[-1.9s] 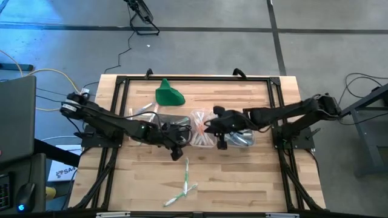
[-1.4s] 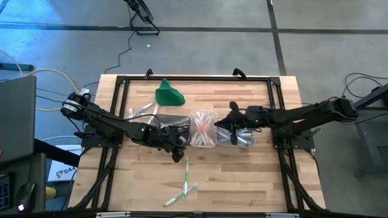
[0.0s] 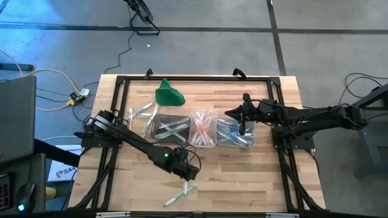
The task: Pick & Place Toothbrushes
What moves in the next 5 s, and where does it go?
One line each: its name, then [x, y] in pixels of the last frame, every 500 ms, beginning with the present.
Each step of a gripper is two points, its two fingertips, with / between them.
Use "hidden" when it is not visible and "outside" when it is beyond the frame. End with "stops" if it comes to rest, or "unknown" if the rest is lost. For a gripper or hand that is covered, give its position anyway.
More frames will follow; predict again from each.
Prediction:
green and white toothbrush: [186, 177] [186, 177] [186, 177] [185, 176] [183, 173] [182, 170] hidden hidden hidden hidden hidden
green and white toothbrush: [181, 195] [181, 195] [181, 195] [179, 195] [176, 195] [173, 195] stops
robot's left gripper: [183, 169]/[188, 171] [183, 169]/[189, 171] [183, 170]/[189, 172] [184, 171]/[186, 172] [186, 172]/[186, 172] [185, 164]/[185, 164] [181, 144]/[181, 144] [183, 128]/[183, 128] [174, 118]/[174, 118] [176, 121]/[176, 121] [177, 123]/[177, 123]

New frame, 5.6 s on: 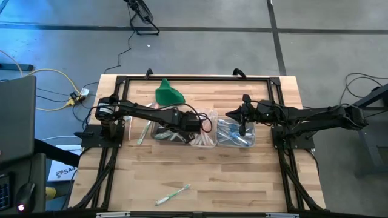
robot's left gripper: [184, 124]/[184, 124] [184, 124]/[184, 124] [181, 125]/[182, 128] [182, 122]/[185, 127] [169, 117]/[171, 120] [172, 132]/[172, 132] [185, 161]/[185, 161] [186, 169]/[186, 171] [182, 180]/[184, 187] [179, 191]/[182, 197] [176, 191]/[178, 196]

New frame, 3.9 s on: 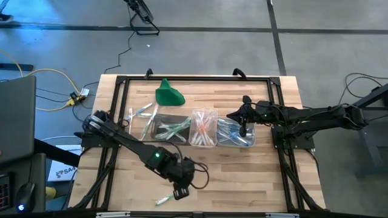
robot's left gripper: [184, 177]/[186, 184] [180, 190]/[182, 196] [175, 190]/[178, 196] [175, 191]/[178, 196] [175, 191]/[177, 195] [176, 193]/[176, 193] [172, 188]/[172, 188] [172, 171]/[172, 171] [174, 151]/[174, 151] [177, 132]/[177, 132] [173, 125]/[173, 125]

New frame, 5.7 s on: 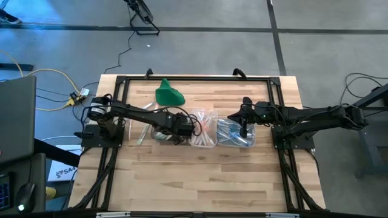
robot's left gripper: [172, 124]/[172, 124] [172, 122]/[174, 124] [174, 122]/[176, 126] [179, 122]/[180, 124] [184, 135]/[184, 135] [185, 137]/[185, 137] [190, 137]/[190, 137] [191, 139]/[191, 139] [186, 134]/[186, 134] stops
robot's right gripper: [227, 117]/[227, 117] [227, 117]/[227, 117] [227, 117]/[227, 117] [227, 117]/[227, 117] [233, 120]/[233, 120] [242, 122]/[242, 122] [246, 120]/[246, 120] [244, 119]/[244, 118] [240, 123]/[240, 123] [233, 136]/[233, 136] [226, 141]/[226, 141]

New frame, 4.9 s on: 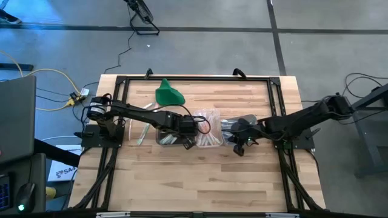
robot's left gripper: [187, 133]/[187, 133] [187, 134]/[187, 134] [186, 134]/[186, 134] [178, 121]/[178, 121] [158, 105]/[158, 105] [148, 99]/[148, 99] [147, 92]/[147, 92] [144, 90]/[146, 91] [142, 97]/[145, 101] [144, 99]/[147, 102] [138, 110]/[140, 113]
robot's right gripper: [228, 140]/[228, 140] [224, 142]/[224, 141] [224, 141]/[224, 140] [230, 128]/[230, 128] [230, 109]/[230, 109] [230, 96]/[230, 96] [232, 92]/[232, 92] [234, 87]/[234, 87] [235, 89]/[235, 89] stops

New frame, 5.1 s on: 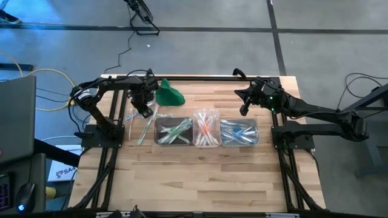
blue and white toothbrush: [139, 111] [139, 111] [144, 106] [155, 94] [174, 76] [187, 73] [198, 75] [206, 78] [209, 83] [215, 87] [216, 87]
orange and white toothbrush: [130, 124] [131, 124] [135, 118] [142, 111] [149, 116] [150, 116] [149, 115] stops
robot's left gripper: [139, 110]/[141, 113] [140, 110]/[141, 112] [143, 107]/[143, 108] [154, 92]/[154, 93] [175, 74]/[175, 74] [192, 73]/[192, 73] [205, 72]/[205, 72] [208, 80]/[208, 81] [211, 86]/[211, 86] [216, 88]/[216, 88] [217, 88]/[216, 88]
robot's right gripper: [234, 91]/[234, 91] [234, 91]/[234, 91] [234, 91]/[234, 91] [234, 91]/[234, 91] [234, 91]/[234, 91] [234, 88]/[234, 88] [232, 85]/[232, 85] [217, 87]/[219, 81] [212, 94]/[214, 87] stops

